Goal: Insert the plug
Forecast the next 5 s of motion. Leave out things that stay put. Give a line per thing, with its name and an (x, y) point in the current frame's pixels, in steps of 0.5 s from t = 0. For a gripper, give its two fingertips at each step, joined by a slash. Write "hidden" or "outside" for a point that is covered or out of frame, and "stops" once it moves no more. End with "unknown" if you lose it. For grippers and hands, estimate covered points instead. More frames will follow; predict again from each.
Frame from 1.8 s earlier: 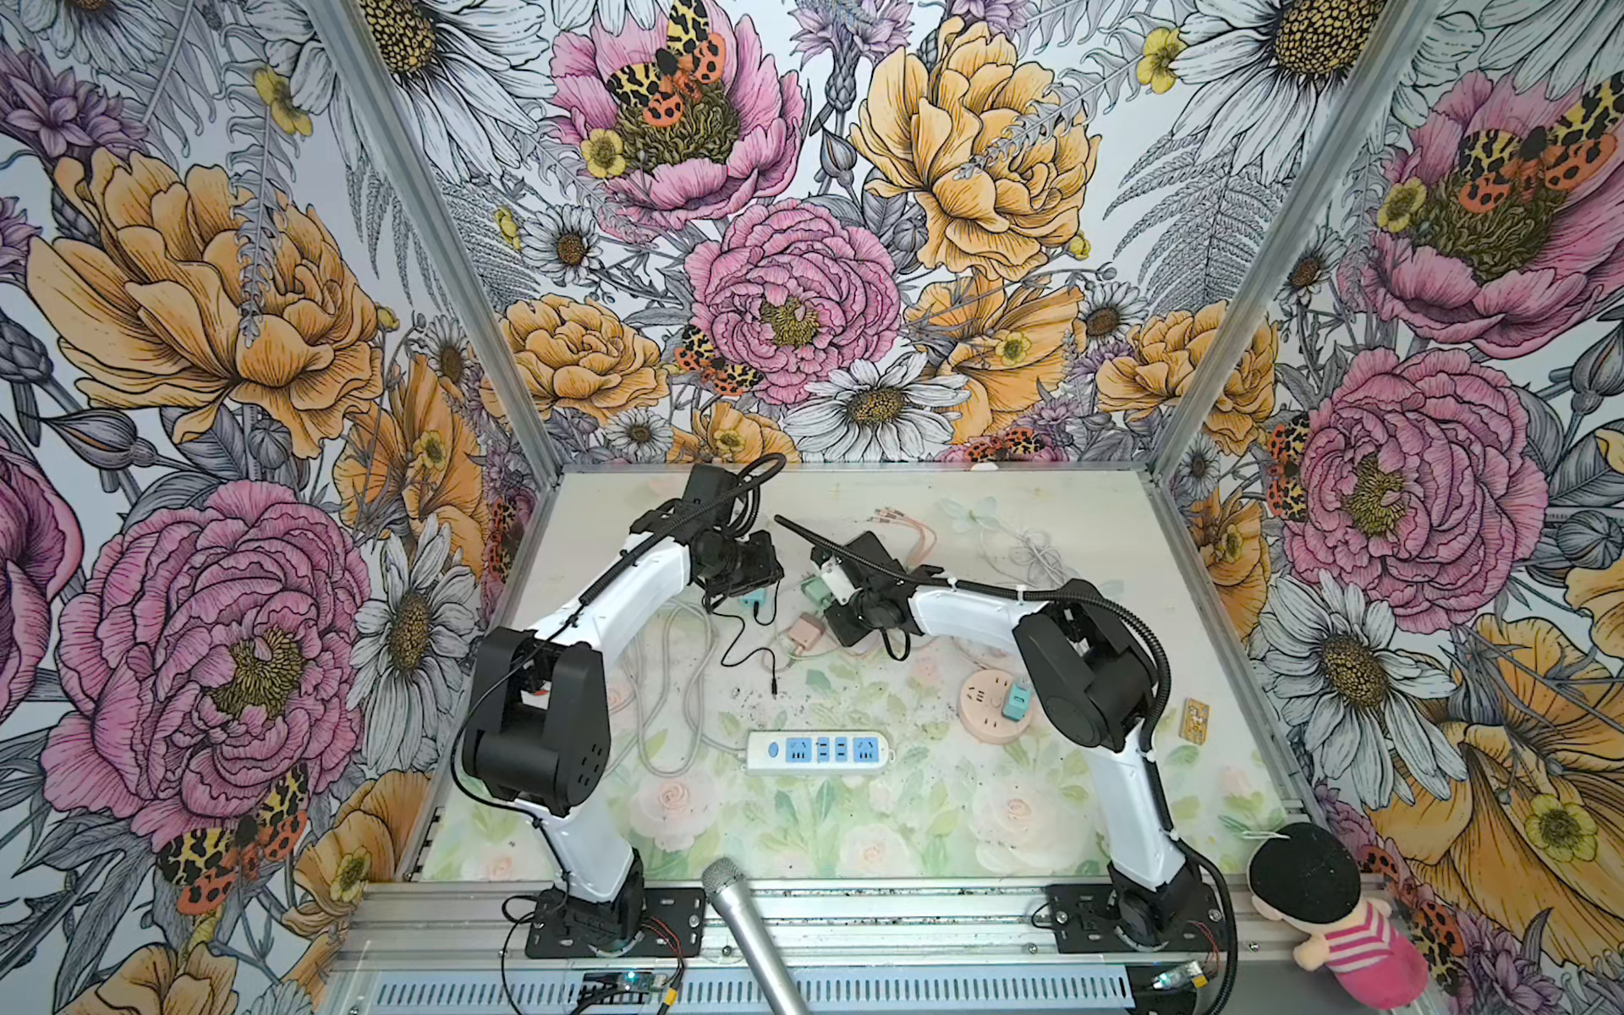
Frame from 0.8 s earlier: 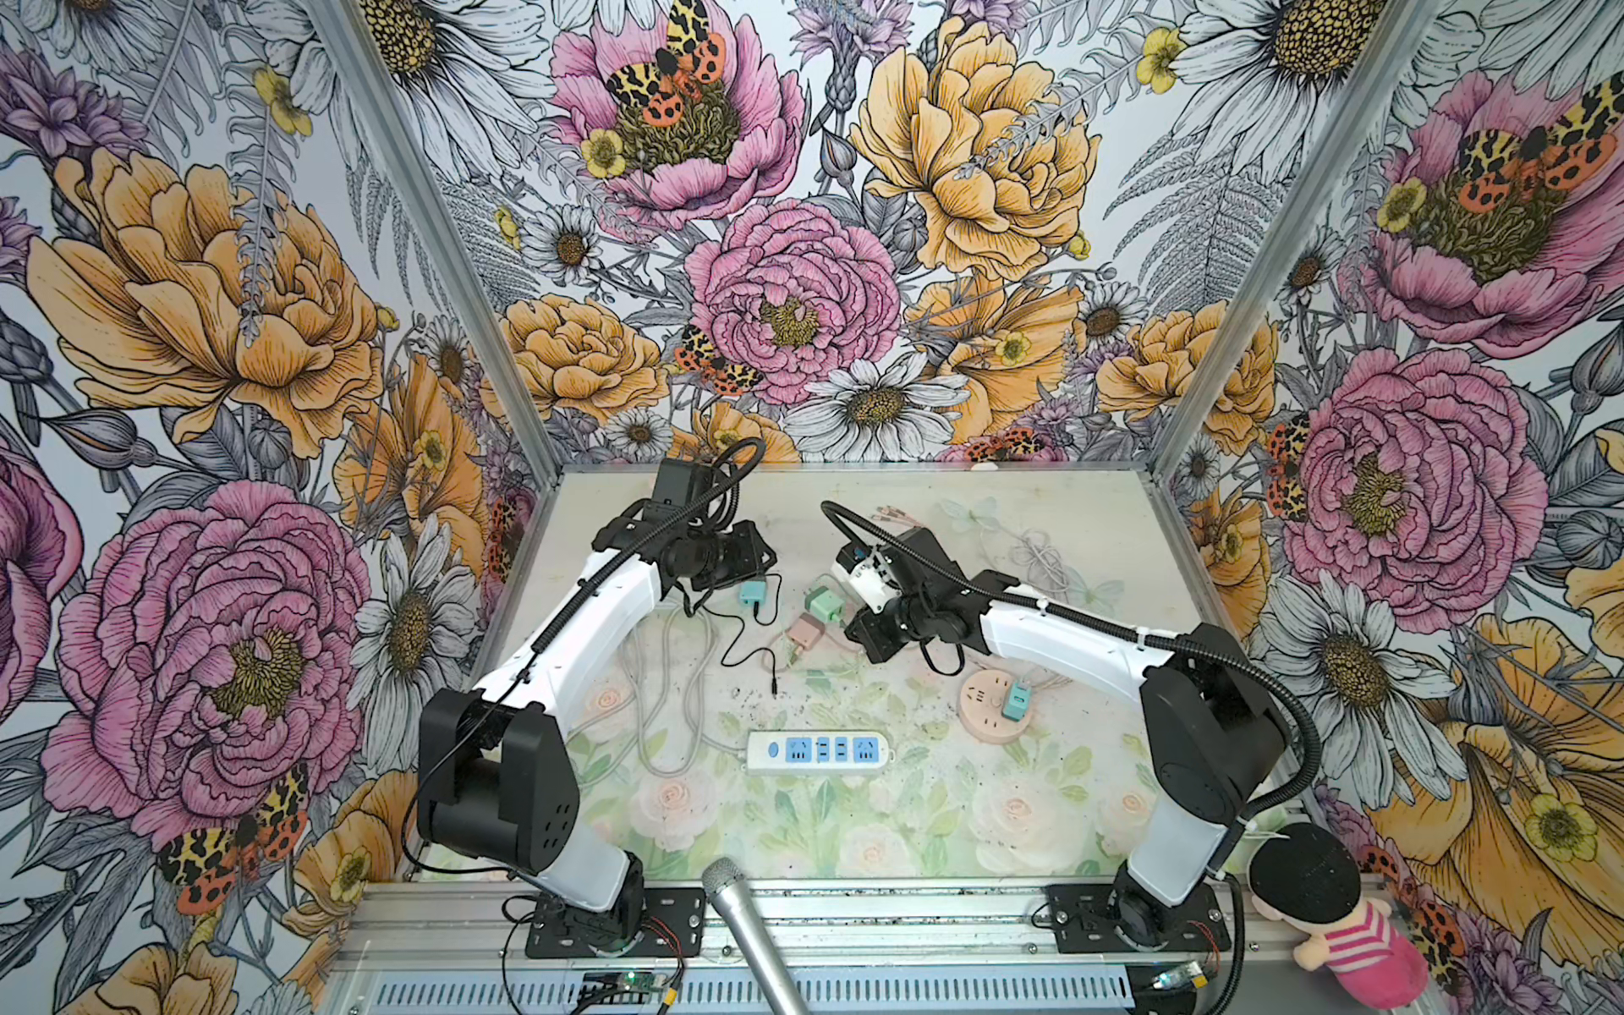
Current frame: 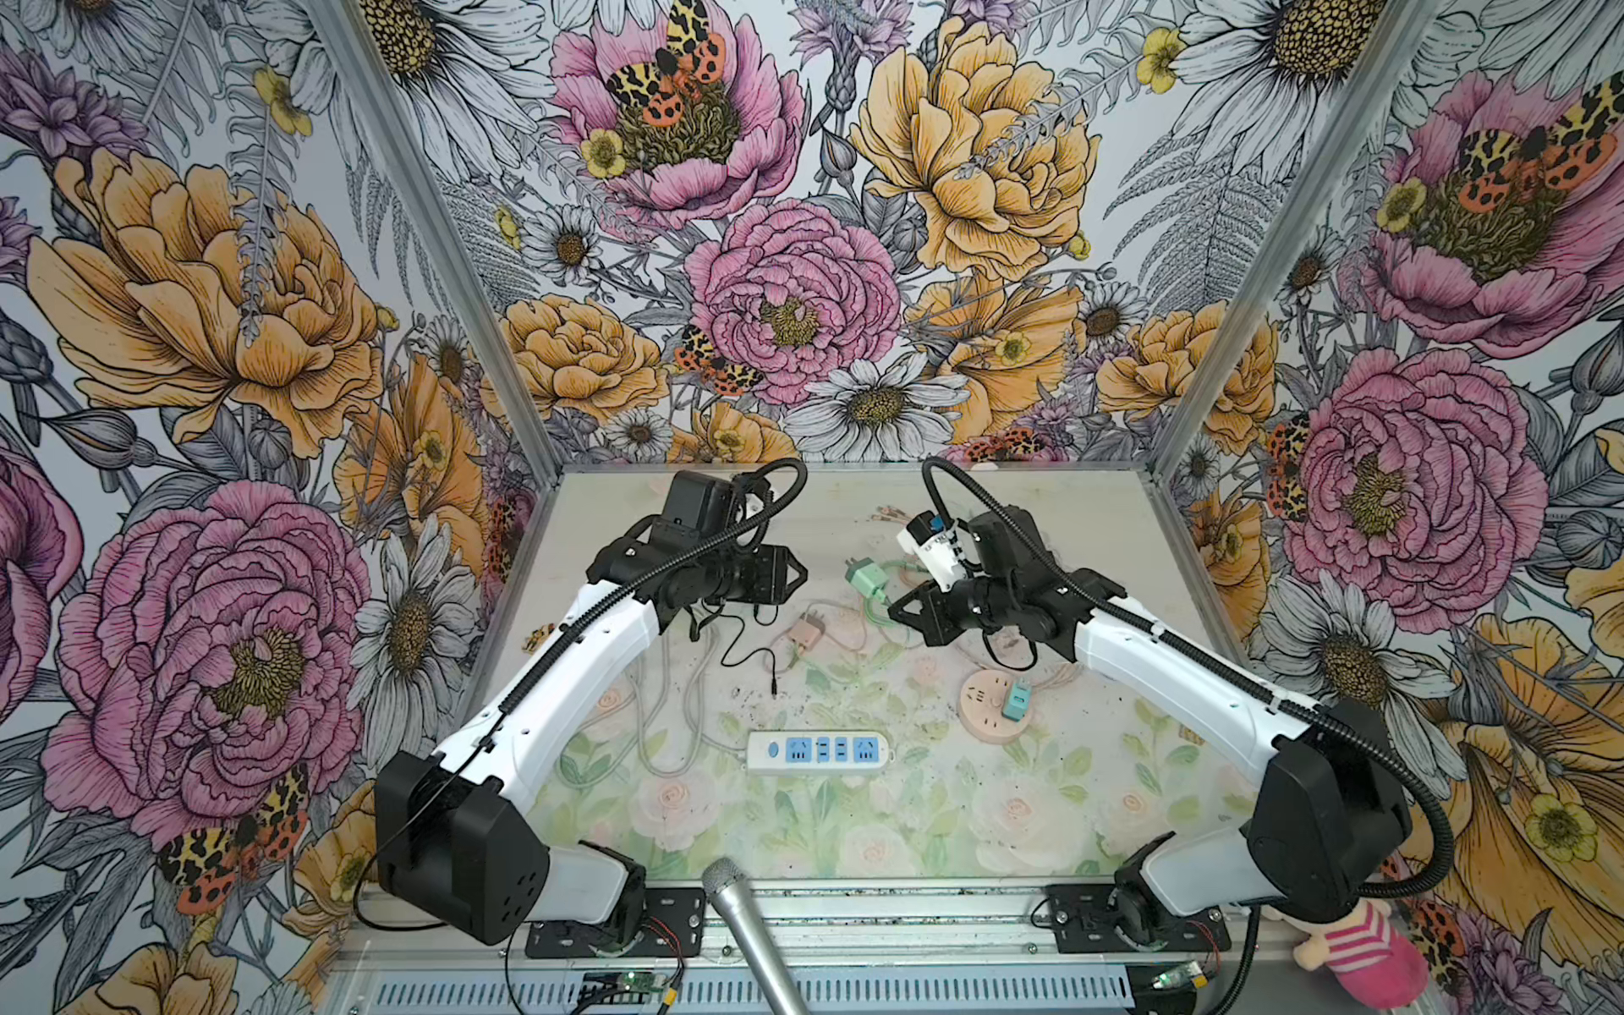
green charger plug: (868, 581) (891, 558) (910, 537) (903, 531) (904, 530) (893, 528) (882, 566) (884, 620) stops
robot's left gripper: (779, 575)/(805, 576) (826, 571)/(854, 570) (872, 560)/(896, 552) (899, 561)/(923, 555) (907, 543)/(921, 539) (896, 538)/(909, 536) (874, 606)/(884, 613) (876, 637)/(882, 646) (876, 646)/(881, 655) (879, 638)/(883, 648) (881, 628)/(890, 649)
robot's right gripper: (890, 613)/(892, 612) (909, 595)/(911, 594) (925, 575)/(927, 575) (910, 574)/(912, 574) (909, 575)/(911, 574) (913, 578)/(943, 567) (928, 582)/(956, 562) (904, 625)/(915, 600) (895, 631)/(903, 613) (896, 635)/(897, 625) (896, 634)/(899, 625)

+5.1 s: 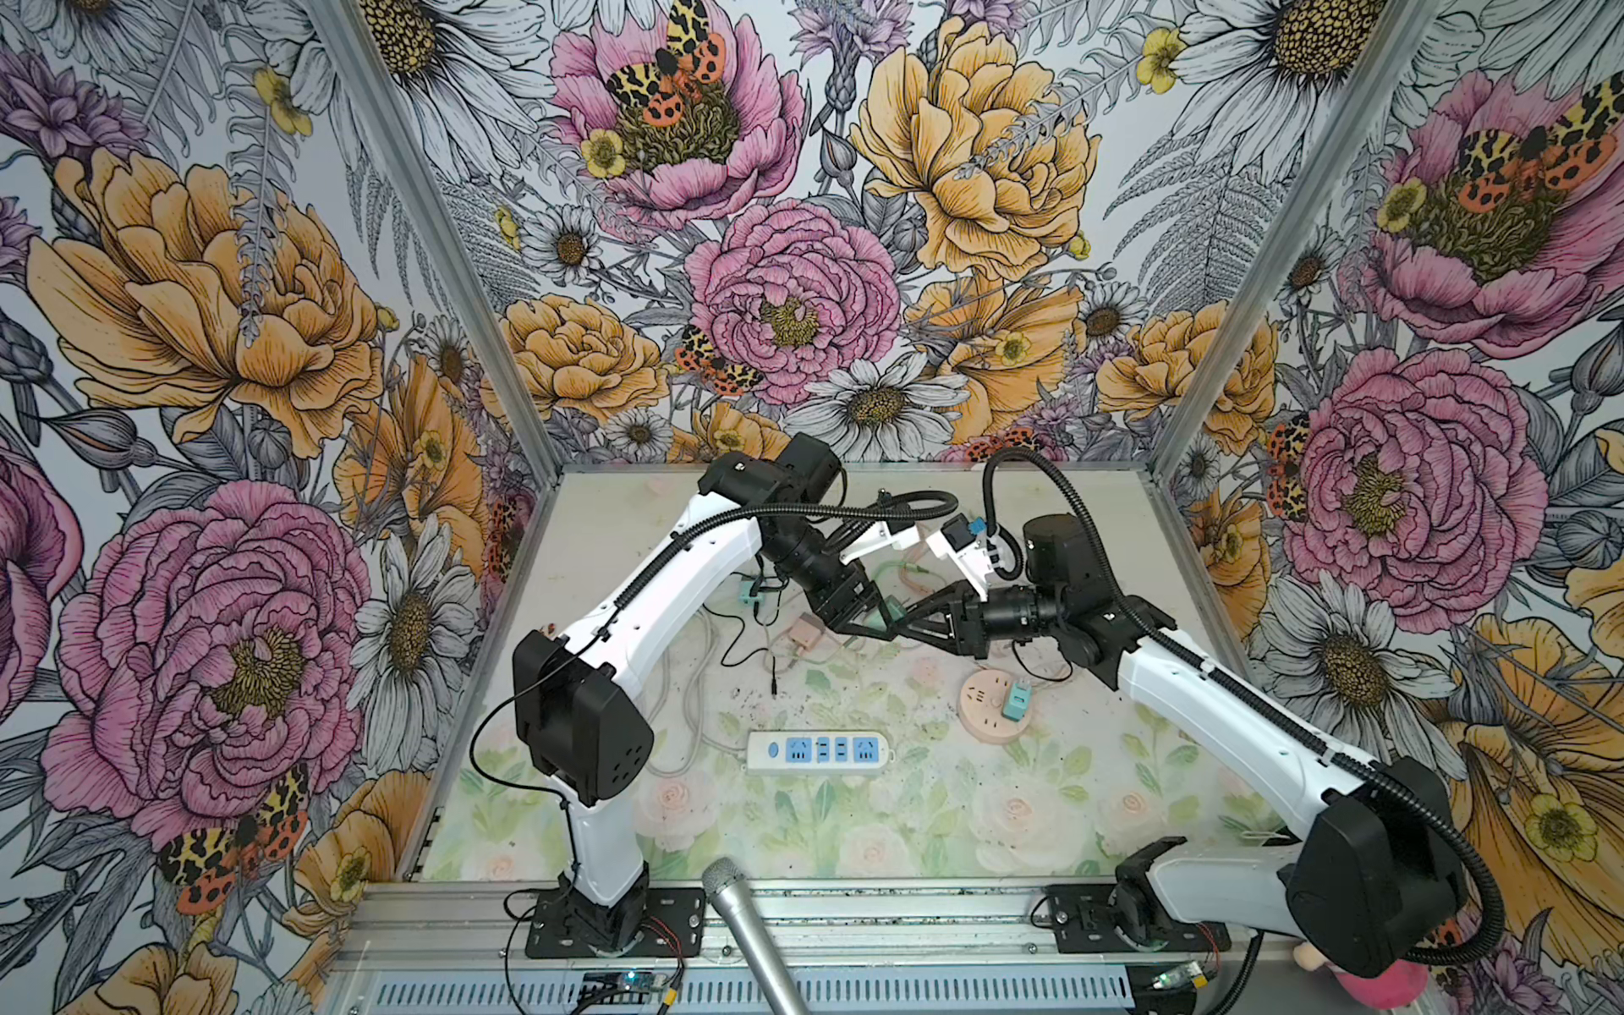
green charger plug: (886, 617) (908, 546) (917, 525) (922, 514) (926, 510) (918, 512) (916, 510) (916, 513) (914, 520) (913, 549) (949, 627)
robot's left gripper: (877, 609)/(893, 635) (824, 573)/(856, 605) (844, 561)/(873, 575) (897, 537)/(914, 545) (908, 535)/(923, 542) (916, 528)/(927, 535) (915, 524)/(924, 531) (915, 518)/(921, 523) (913, 519)/(922, 524) (881, 524)/(895, 527) (942, 614)/(956, 619)
robot's right gripper: (897, 625)/(902, 617) (918, 552)/(926, 552) (928, 531)/(933, 532) (934, 521)/(937, 521) (939, 520)/(941, 520) (930, 526)/(932, 526) (928, 526)/(929, 525) (925, 529)/(926, 528) (924, 553)/(932, 549) (1013, 529)/(1032, 531) (1069, 562)/(1086, 577)

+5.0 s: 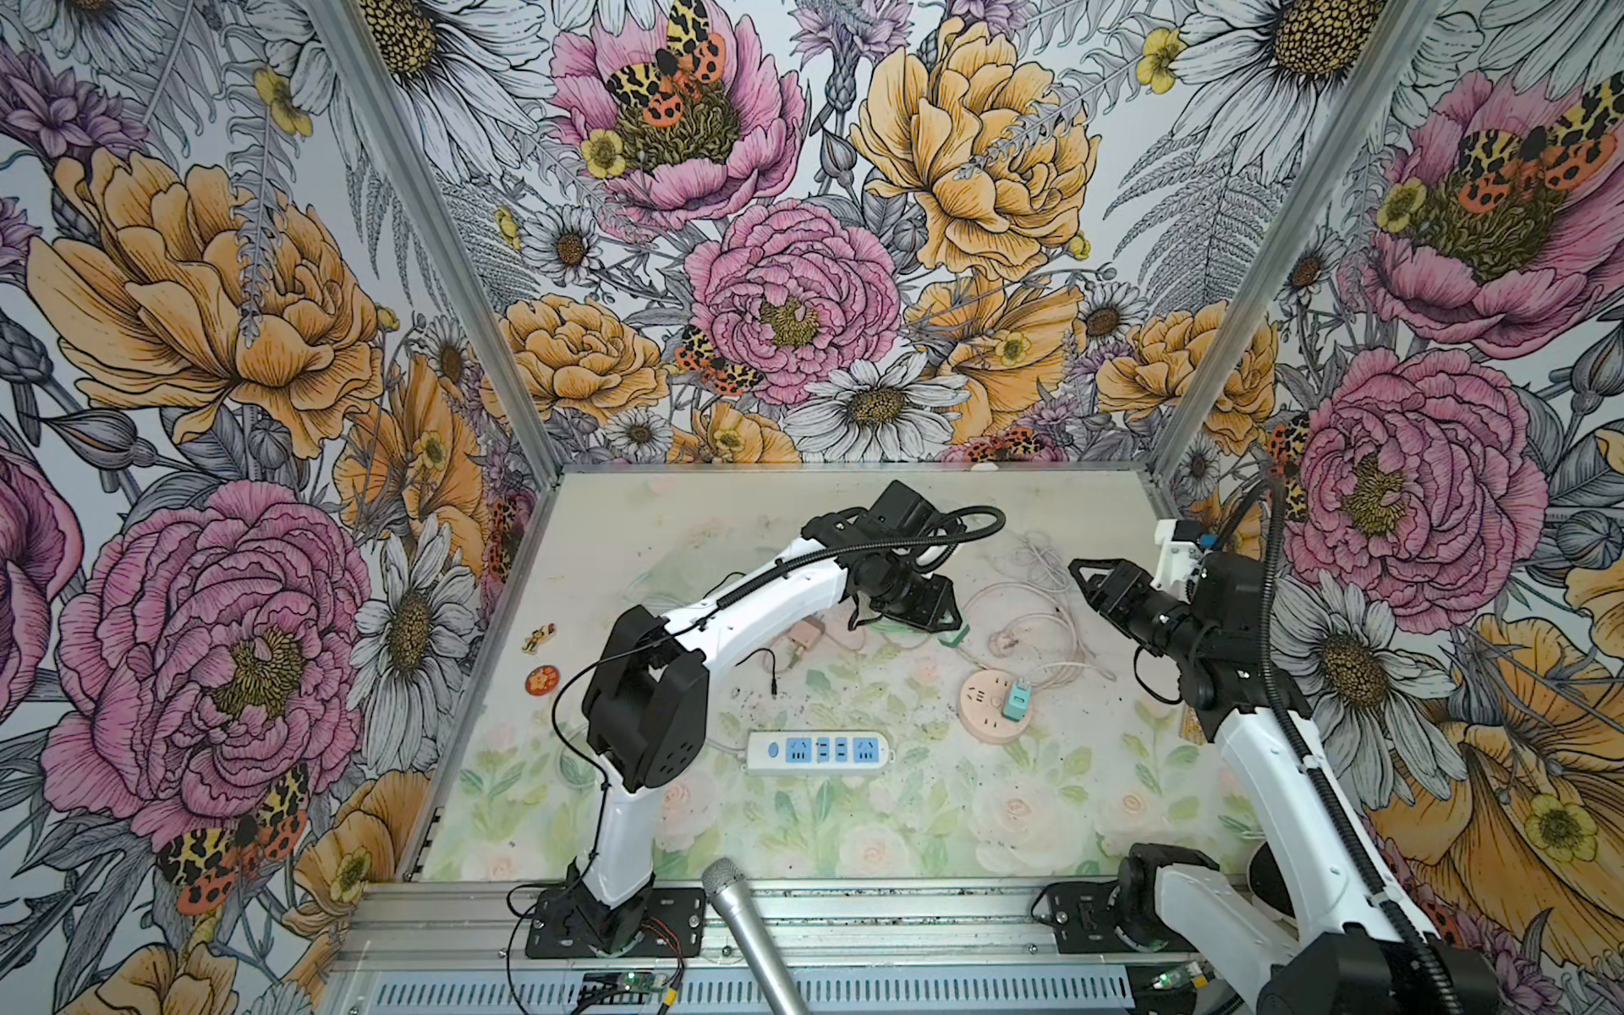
green charger plug: (952, 632) (982, 672) (975, 673) (979, 680) (978, 684) (977, 687) hidden hidden hidden hidden hidden
robot's left gripper: (945, 621)/(959, 625) (974, 659)/(991, 662) (966, 660)/(983, 663) (975, 671)/(993, 675) (970, 674)/(987, 677) (971, 675)/(988, 679) (972, 679)/(990, 684) stops

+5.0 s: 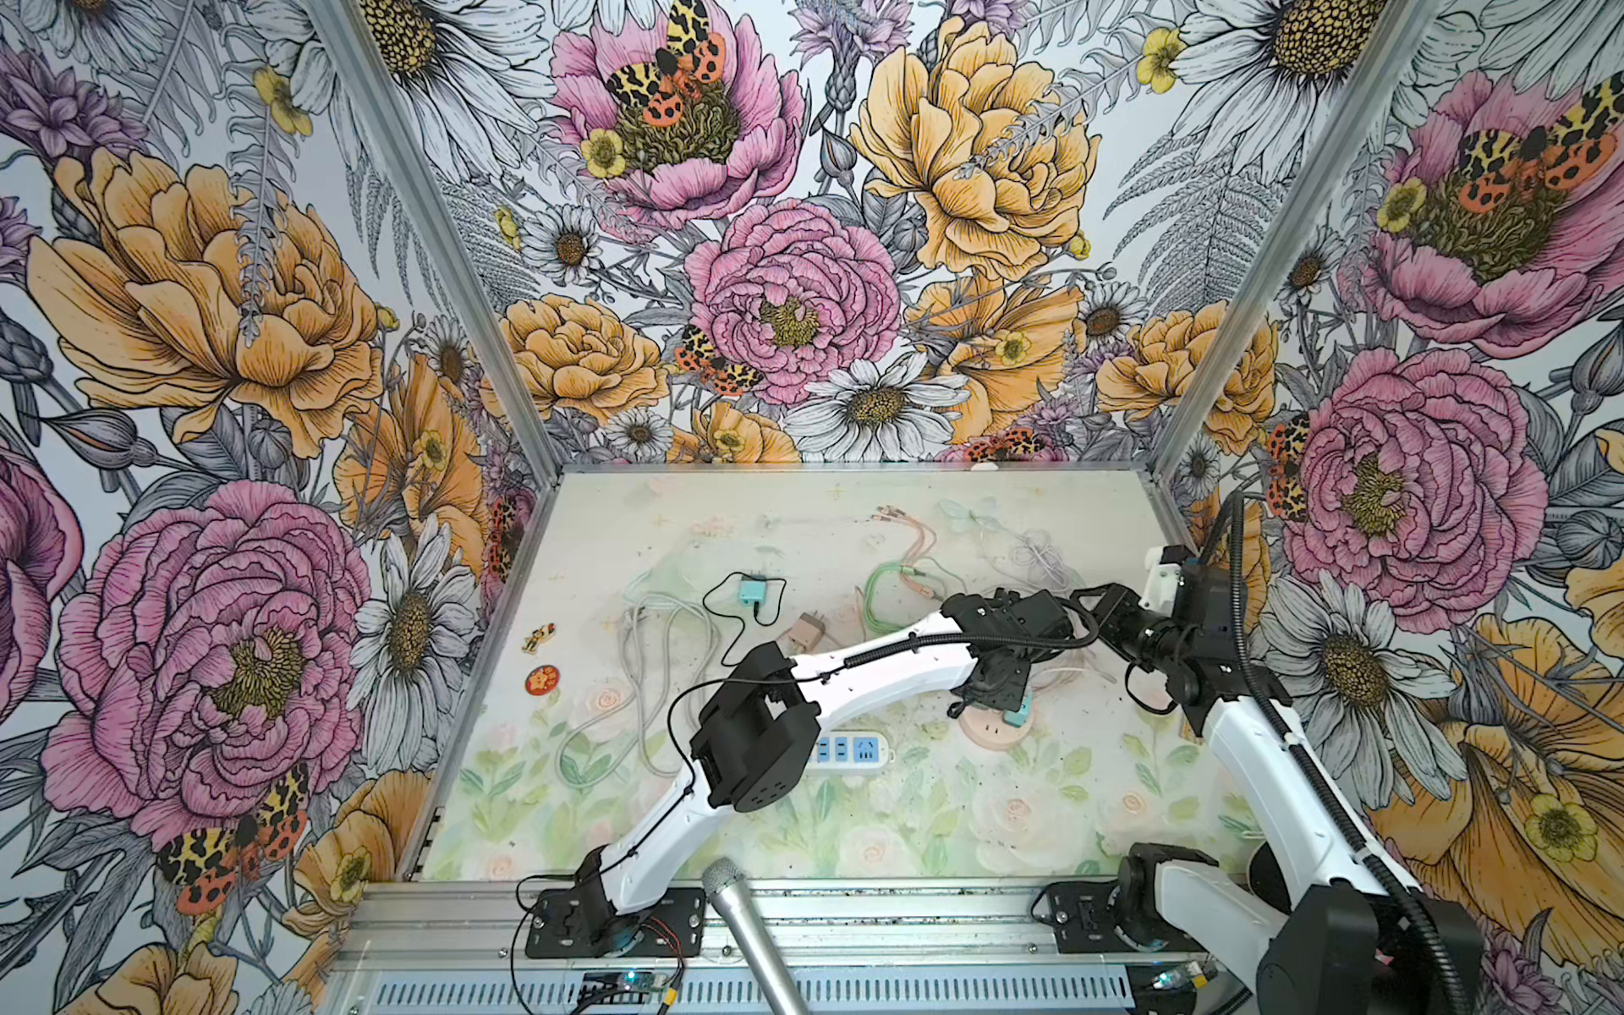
robot's right gripper: (1073, 595)/(1091, 610) (1068, 595)/(1085, 610) (1058, 594)/(1074, 607) (1056, 598)/(1069, 610) (1054, 598)/(1067, 609) (1050, 600)/(1063, 610) (1049, 602)/(1062, 611) (1045, 611)/(1057, 620) (1044, 608)/(1056, 618) (1044, 601)/(1056, 610) (1044, 592)/(1056, 602)

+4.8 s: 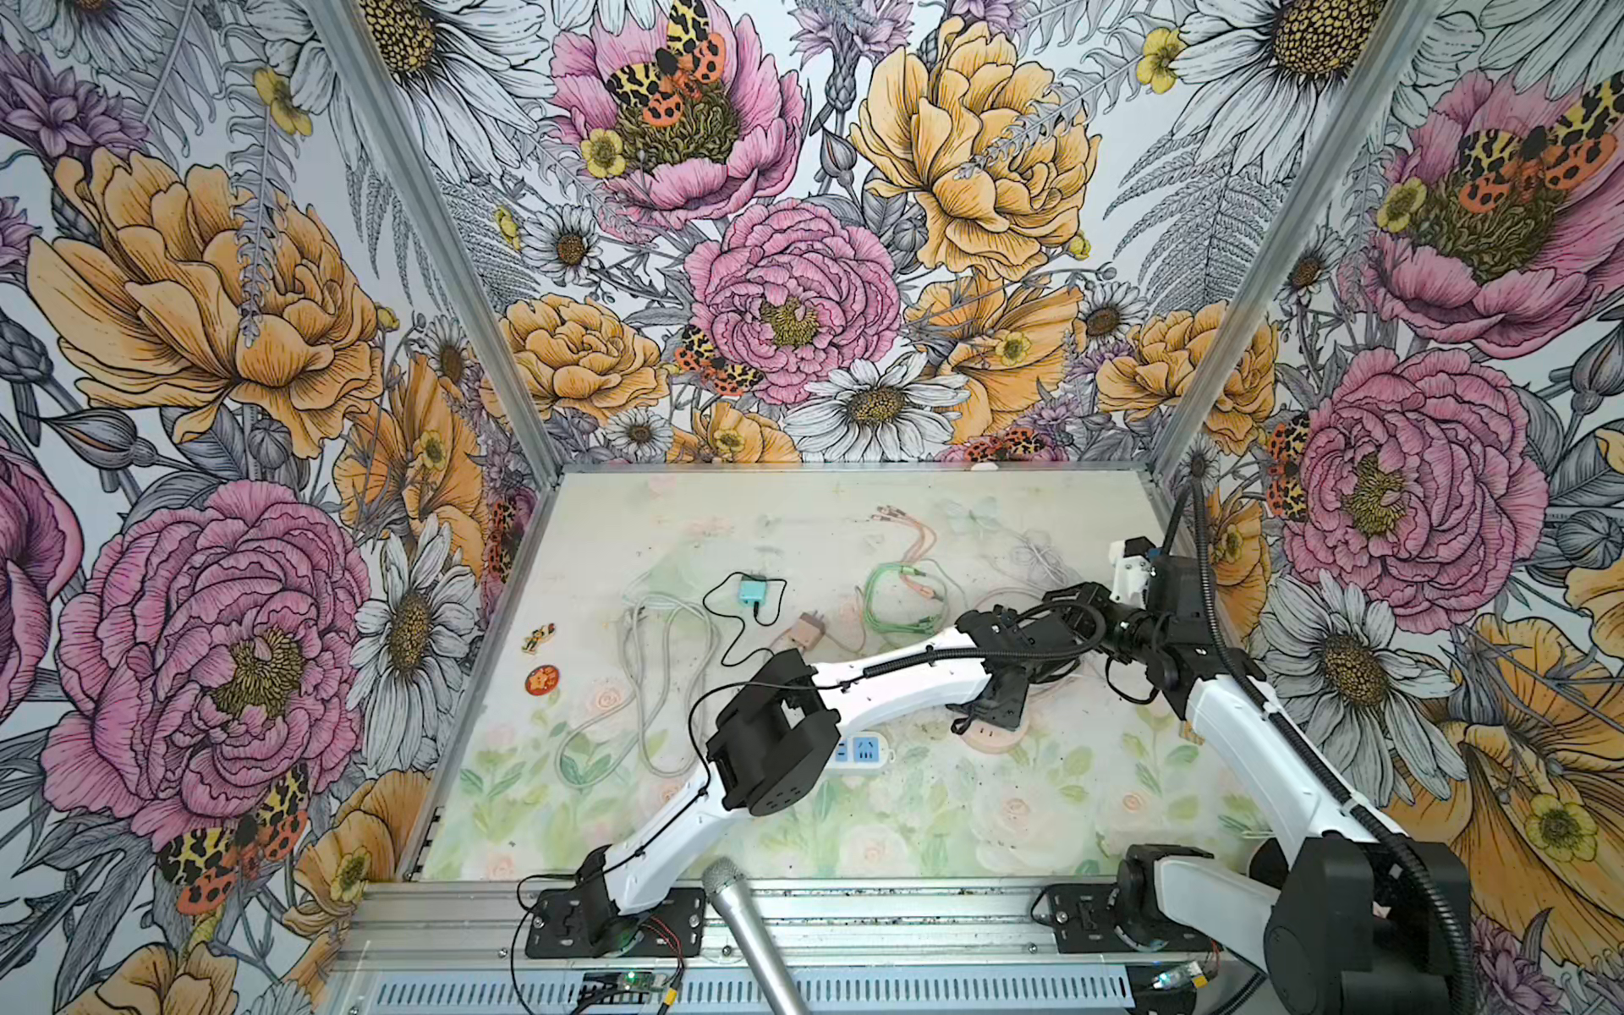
pink multi-head cable: (903, 538) (903, 538) (903, 538) (903, 538) (903, 538) (903, 538) (903, 538) (903, 538) (903, 549) (902, 566) (897, 584)
robot's left gripper: (965, 698)/(988, 706) (956, 695)/(980, 704) (946, 705)/(973, 717) (942, 706)/(977, 723) (864, 607)/(899, 616) (830, 547)/(862, 549) (819, 537)/(848, 537) stops
robot's right gripper: (1044, 597)/(1056, 606) (1045, 589)/(1056, 598) (1045, 579)/(1058, 589) (1046, 565)/(1060, 576) (1007, 528)/(1023, 537) (945, 529)/(963, 535) (911, 550)/(930, 548) (893, 563)/(912, 554) (885, 573)/(905, 559) (887, 572)/(897, 565) (883, 565)/(885, 565)

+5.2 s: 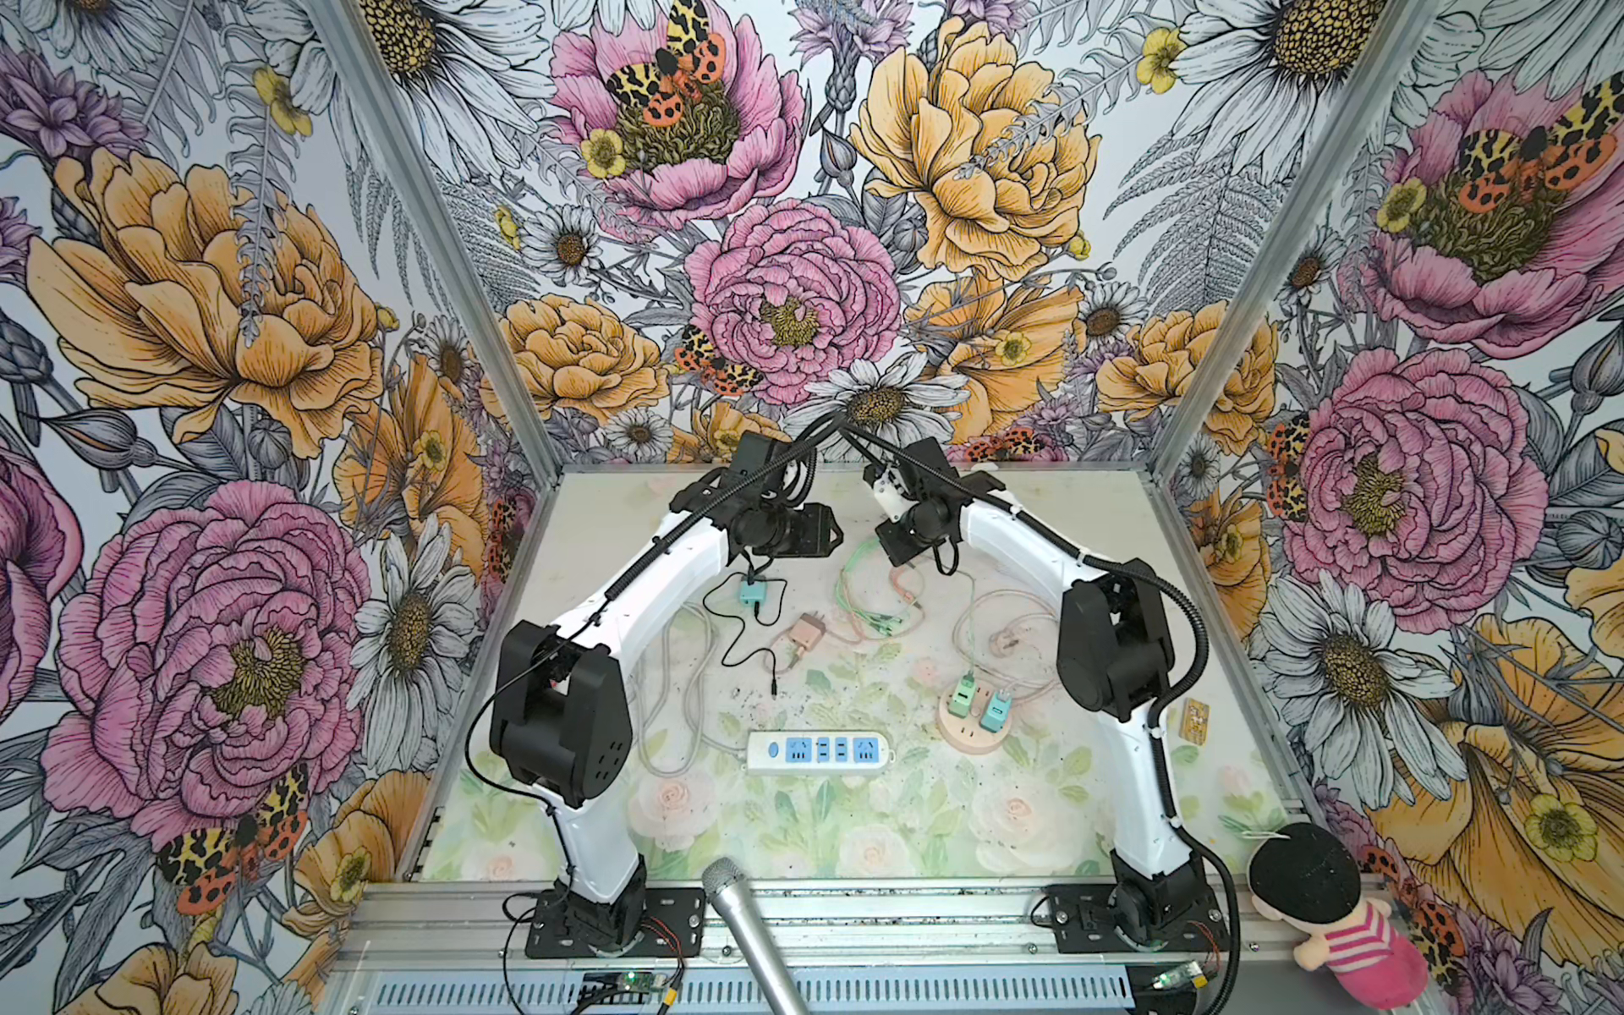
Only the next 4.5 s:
green cable: (875, 586) (885, 565) (894, 544) (916, 525) (945, 507) (971, 499) (996, 497) (1020, 495) (1029, 479) (1034, 470)
pink multi-head cable: (893, 589) (888, 582) (883, 576) (890, 557) (907, 529) (924, 516) (943, 513) (961, 511) (948, 518) (940, 520)
robot's left gripper: (812, 539)/(841, 538) (807, 539)/(836, 538) (826, 540)/(854, 540) (852, 572)/(853, 572) (812, 561)/(812, 561) (791, 567)/(791, 567) (755, 559)/(755, 559) (717, 564)/(717, 564) (698, 584)/(698, 584) (687, 597)/(687, 596)
robot's right gripper: (890, 543)/(891, 542) (919, 517)/(921, 517) (926, 489)/(928, 488) (945, 485)/(946, 485) (995, 474)/(997, 473) (1021, 473)/(1023, 473) (1065, 472)/(1066, 472) (1096, 465)/(1098, 465) (1100, 449)/(1102, 449) (1107, 449)/(1109, 449)

